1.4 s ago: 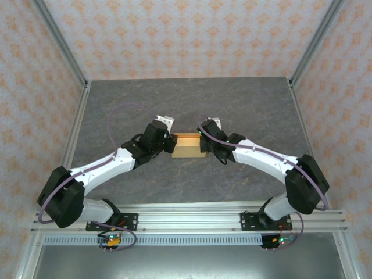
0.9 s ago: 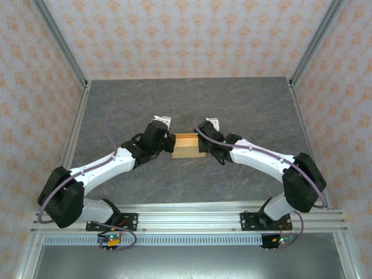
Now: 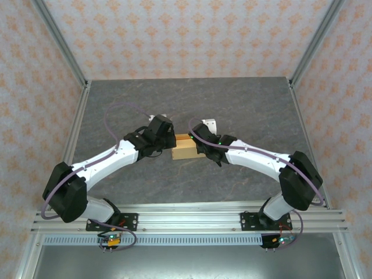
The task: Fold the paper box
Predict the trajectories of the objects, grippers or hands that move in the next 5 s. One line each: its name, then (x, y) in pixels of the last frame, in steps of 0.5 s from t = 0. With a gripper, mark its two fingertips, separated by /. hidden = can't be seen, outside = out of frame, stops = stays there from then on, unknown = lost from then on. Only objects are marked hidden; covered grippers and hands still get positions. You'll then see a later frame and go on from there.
robot's left gripper: (172, 139)/(173, 138) (171, 140)/(172, 140) (172, 143)/(172, 143) (170, 142)/(171, 142) (173, 143)/(173, 143) (167, 145)/(176, 145) (160, 137)/(181, 137) (160, 138)/(173, 136) (161, 137)/(174, 134) (161, 137)/(175, 134) (162, 139)/(178, 139)
robot's right gripper: (207, 141)/(207, 140) (206, 140)/(207, 140) (205, 141)/(209, 141) (205, 140)/(215, 140) (203, 130)/(212, 145) (199, 136)/(200, 145) (198, 136)/(198, 144) (197, 136)/(197, 144) (206, 126)/(208, 136) (206, 135)/(210, 147) (220, 121)/(228, 134)

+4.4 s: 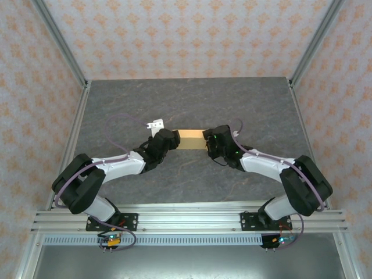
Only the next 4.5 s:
brown paper box: (191, 139) (194, 142) (203, 146) stops
robot's left gripper: (161, 137)/(174, 134) (160, 139)/(176, 137) (160, 151)/(179, 154) (143, 121)/(167, 126) (112, 130)/(135, 131) stops
robot's right gripper: (205, 134)/(207, 144) (219, 121)/(226, 135) (227, 119)/(240, 132) (247, 109)/(272, 116) (250, 127)/(274, 129) (251, 135)/(271, 139) (253, 126)/(273, 131) stops

